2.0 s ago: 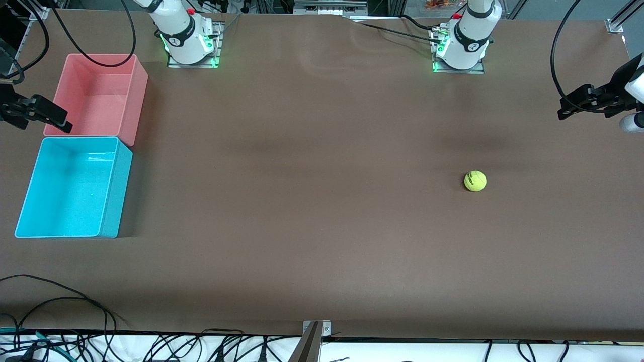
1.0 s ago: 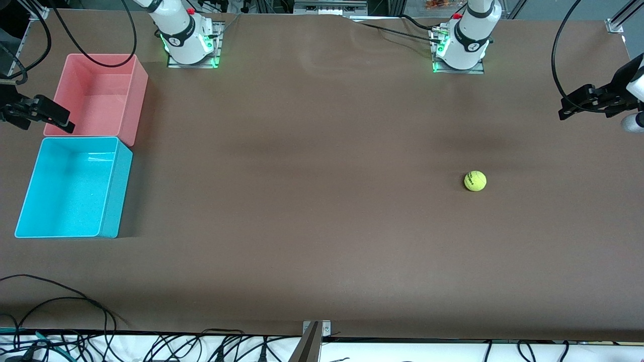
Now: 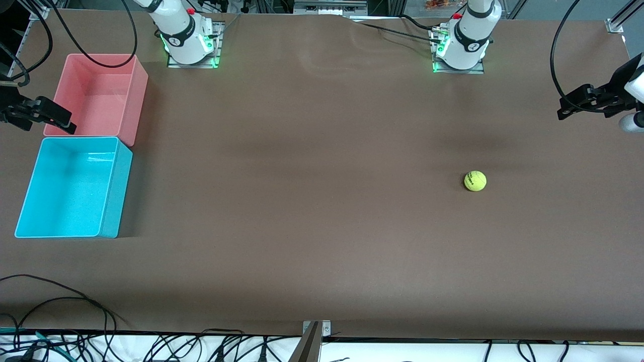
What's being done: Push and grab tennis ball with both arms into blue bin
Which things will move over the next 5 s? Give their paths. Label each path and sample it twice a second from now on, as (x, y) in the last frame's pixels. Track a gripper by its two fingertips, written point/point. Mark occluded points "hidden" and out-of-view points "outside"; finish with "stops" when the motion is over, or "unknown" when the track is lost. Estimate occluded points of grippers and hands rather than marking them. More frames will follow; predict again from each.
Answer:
robot's left gripper: (561, 115)/(603, 113) (561, 115)/(603, 113) (562, 115)/(604, 113) (562, 115)/(604, 113) (564, 120)/(607, 119) (554, 138)/(595, 137) (550, 142)/(590, 140) (537, 157)/(574, 155) (527, 156)/(561, 154) (514, 165)/(546, 163) (501, 174)/(531, 173)

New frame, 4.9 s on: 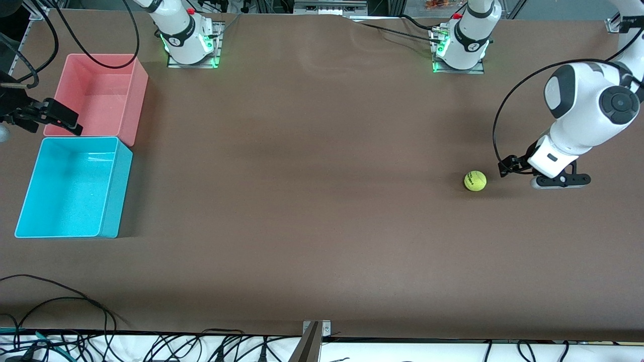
yellow tennis ball: (475, 181) (475, 181) (475, 181) (475, 181) (475, 181) (475, 181) (463, 183) (444, 187) (411, 192) (344, 203) (285, 212)
robot's left gripper: (502, 174)/(532, 172) (503, 174)/(515, 175) (507, 171)/(507, 172) (507, 175)/(507, 176) (508, 176)/(508, 177) (502, 174)/(502, 174) (496, 178)/(496, 179) (484, 181)/(484, 182) (438, 191)/(438, 192) (448, 193)/(448, 193) (474, 188)/(474, 189)
robot's right gripper: (38, 129)/(78, 131) (41, 131)/(81, 133) (44, 134)/(83, 136) (44, 135)/(84, 137) (46, 137)/(85, 140) (48, 140)/(87, 143) (48, 141)/(87, 143) (48, 141)/(87, 144) (48, 142)/(87, 144) (52, 144)/(91, 147) (65, 154)/(102, 156)

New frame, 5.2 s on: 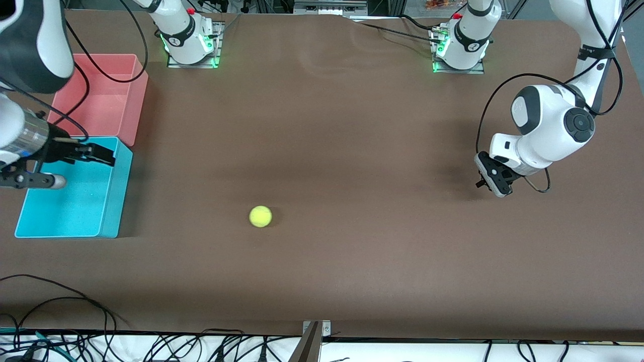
yellow tennis ball: (261, 216) (222, 218) (183, 220) (153, 221) (150, 219) (151, 218) (144, 222) (102, 202) (58, 180) (77, 175) (90, 167)
robot's left gripper: (479, 185)/(480, 185) (487, 173)/(493, 182) (496, 164)/(515, 187) (501, 173)/(524, 195) (502, 173)/(528, 194) (510, 167)/(540, 185) (526, 146)/(562, 156) (542, 116)/(581, 123) (544, 103)/(585, 103) (550, 119)/(590, 116) (544, 118)/(585, 116)
robot's right gripper: (76, 160)/(112, 162) (107, 189)/(141, 190) (132, 218)/(162, 218) (138, 223)/(167, 223) (134, 222)/(163, 221) (141, 220)/(163, 219) (136, 224)/(156, 223) (102, 212)/(126, 213) (53, 183)/(76, 184) (72, 178)/(92, 178) (76, 168)/(95, 167)

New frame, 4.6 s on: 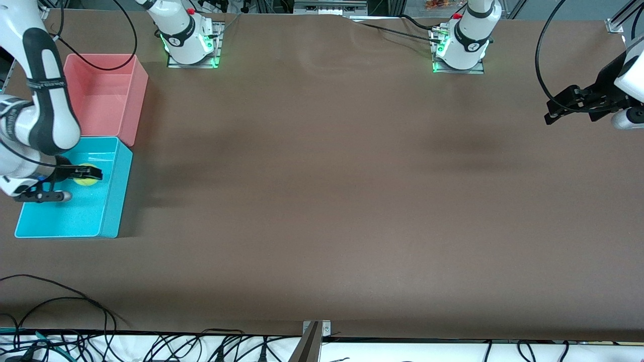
yellow tennis ball: (86, 175) (91, 166) (97, 161) stops
robot's right gripper: (79, 177)/(98, 177) (78, 167)/(96, 166) (90, 164)/(107, 159) (84, 164)/(109, 158) (67, 169)/(94, 163) (30, 170)/(63, 168) (22, 161)/(58, 161) (54, 139)/(92, 139) (53, 129)/(90, 129) (41, 123)/(81, 124) (36, 119)/(76, 121)

